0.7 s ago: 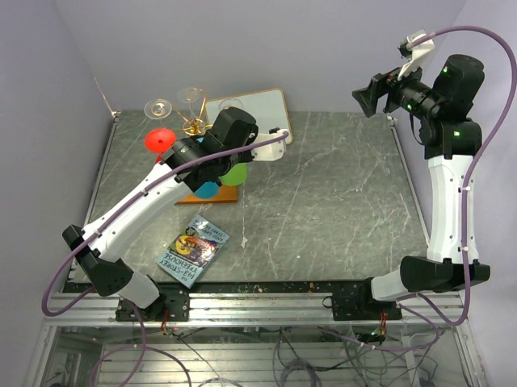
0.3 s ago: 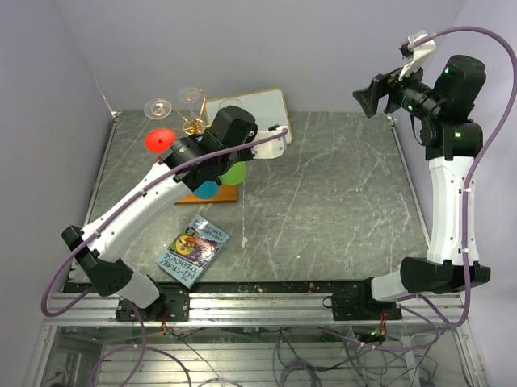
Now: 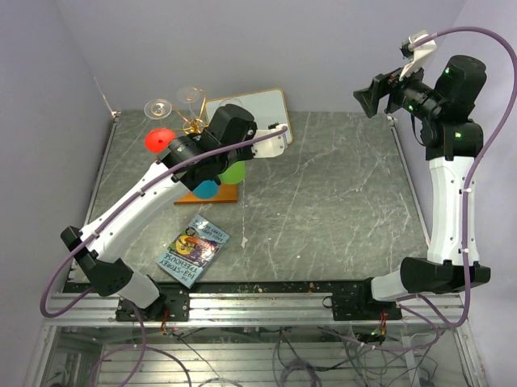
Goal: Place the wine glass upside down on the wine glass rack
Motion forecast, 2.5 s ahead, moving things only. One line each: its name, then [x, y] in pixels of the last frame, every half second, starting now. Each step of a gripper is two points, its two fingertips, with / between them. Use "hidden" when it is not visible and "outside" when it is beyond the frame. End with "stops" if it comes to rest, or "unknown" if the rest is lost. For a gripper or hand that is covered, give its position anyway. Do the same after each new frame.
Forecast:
robot's left gripper: [232, 132]/[235, 142] [236, 136]/[241, 151] [190, 109]/[213, 138] [87, 103]/[129, 105] [70, 132]/[112, 127] [86, 146]/[127, 145]
robot's right gripper: [355, 92]/[382, 77] [357, 93]/[385, 76] [369, 113]/[400, 94] [375, 122]/[410, 110] [385, 120]/[424, 109] [383, 137]/[422, 129]

